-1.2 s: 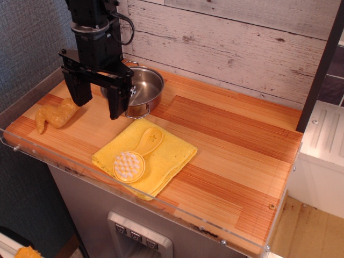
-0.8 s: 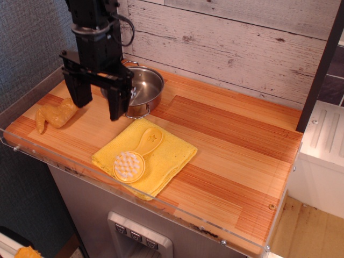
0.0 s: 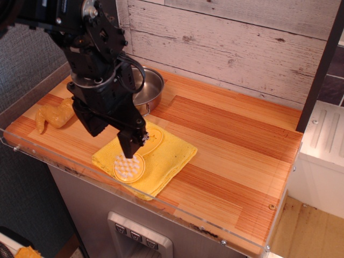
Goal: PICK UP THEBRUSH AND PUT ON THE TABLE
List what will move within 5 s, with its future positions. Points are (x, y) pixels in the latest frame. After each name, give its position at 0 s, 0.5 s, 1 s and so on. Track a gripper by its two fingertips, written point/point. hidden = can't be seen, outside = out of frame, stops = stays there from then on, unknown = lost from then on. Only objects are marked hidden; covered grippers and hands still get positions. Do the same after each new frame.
yellow brush with white bristles: (138, 155) (138, 155) (138, 155) (137, 155) (135, 153) (157, 124) (180, 119) (204, 113) stops
black robot gripper: (97, 134)/(130, 156) (102, 145)/(137, 166) (107, 155)/(142, 176) (107, 162)/(140, 181) (106, 168)/(137, 182) (128, 142)/(161, 155) (155, 135)/(187, 146) (182, 128)/(214, 137) (181, 119)/(217, 130) (161, 110)/(198, 121) (131, 103)/(167, 114)

